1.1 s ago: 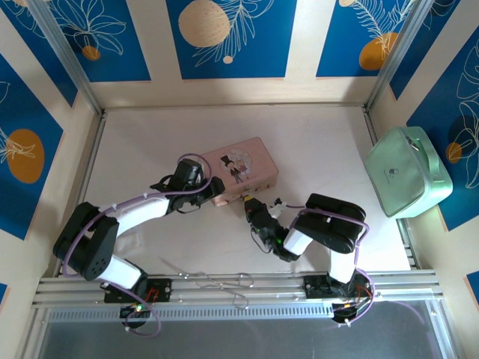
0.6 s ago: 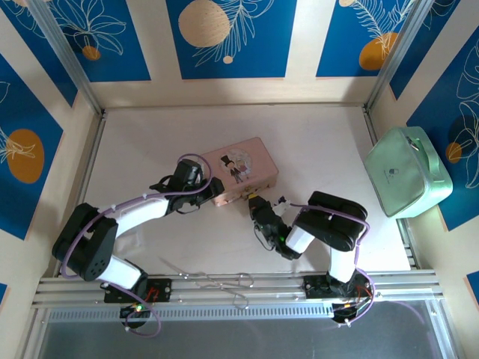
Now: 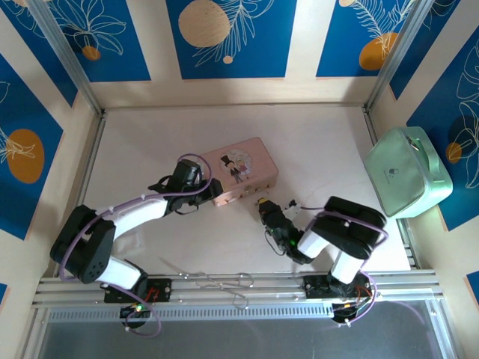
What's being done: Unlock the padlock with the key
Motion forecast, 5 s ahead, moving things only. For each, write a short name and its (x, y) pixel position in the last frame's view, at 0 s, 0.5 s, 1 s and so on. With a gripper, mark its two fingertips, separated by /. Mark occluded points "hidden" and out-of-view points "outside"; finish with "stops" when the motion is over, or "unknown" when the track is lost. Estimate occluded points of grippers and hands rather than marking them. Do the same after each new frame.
small blue padlock with key: (260, 201) (270, 202) (262, 212) (244, 221) (237, 219) (240, 219) (243, 219) (245, 220) stops
robot's left gripper: (209, 195)/(220, 190) (204, 198)/(217, 195) (223, 198)/(235, 197) (224, 210)/(234, 208) (220, 208)/(230, 206) (219, 207)/(228, 205) (218, 209)/(227, 207) (217, 210)/(226, 208) (216, 211)/(225, 209) (212, 208)/(223, 206) (163, 162)/(191, 162)
robot's right gripper: (265, 201)/(265, 201) (282, 194)/(283, 194) (268, 214)/(268, 214) (245, 226)/(245, 226) (240, 220)/(240, 220) (244, 218)/(244, 218) (247, 219)/(247, 219) (247, 220)/(250, 221) (252, 220)/(260, 223) (256, 206)/(265, 208) (289, 179)/(317, 182)

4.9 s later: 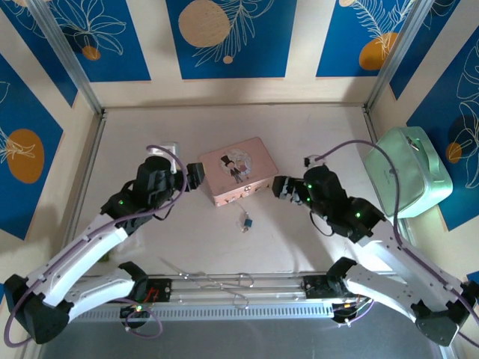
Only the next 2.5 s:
robot's left gripper: (176, 165)/(199, 165) (136, 172)/(164, 171) (133, 170)/(159, 169) (135, 174)/(161, 173) (137, 170)/(163, 170) (137, 170)/(164, 169)
robot's right gripper: (279, 180)/(307, 182) (323, 181)/(350, 191) (326, 182)/(351, 190) (311, 169)/(335, 171) (304, 168)/(328, 168) (304, 168)/(328, 168)

